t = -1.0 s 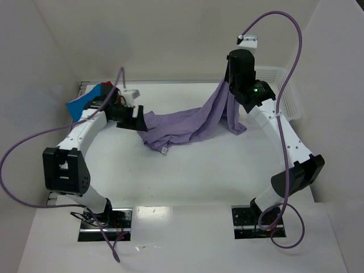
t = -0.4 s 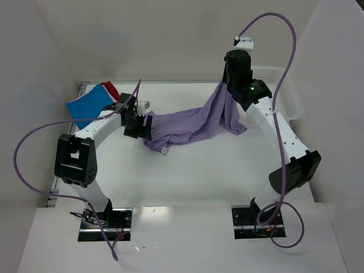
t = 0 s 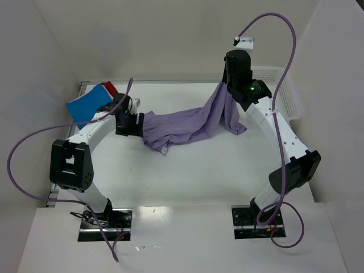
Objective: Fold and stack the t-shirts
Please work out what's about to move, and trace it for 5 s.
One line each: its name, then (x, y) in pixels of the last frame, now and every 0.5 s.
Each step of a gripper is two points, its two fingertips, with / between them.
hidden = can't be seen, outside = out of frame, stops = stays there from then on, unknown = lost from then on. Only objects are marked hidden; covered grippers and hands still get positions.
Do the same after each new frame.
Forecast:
purple t-shirt: (195, 121) (195, 122) (195, 122) (194, 122) (194, 122) (189, 109) (174, 83) (169, 69) (169, 67) (168, 72) (170, 92)
robot's left gripper: (128, 135)/(142, 136) (129, 139)/(142, 140) (135, 136)/(148, 138) (141, 129)/(154, 131) (151, 129)/(154, 130) (132, 97)/(132, 97) (91, 46)/(91, 46) (72, 18)/(72, 18) (61, 5)/(61, 5) (71, 23)/(71, 23) (64, 47)/(64, 47)
robot's right gripper: (232, 71)/(232, 71) (230, 73)/(230, 73) (230, 74)/(230, 74) (230, 74)/(230, 74) (230, 74)/(230, 74) (241, 58)/(241, 58) (259, 27)/(259, 27) (277, 24)/(277, 24) (284, 18)/(284, 18) (277, 22)/(277, 22) (281, 37)/(281, 37)

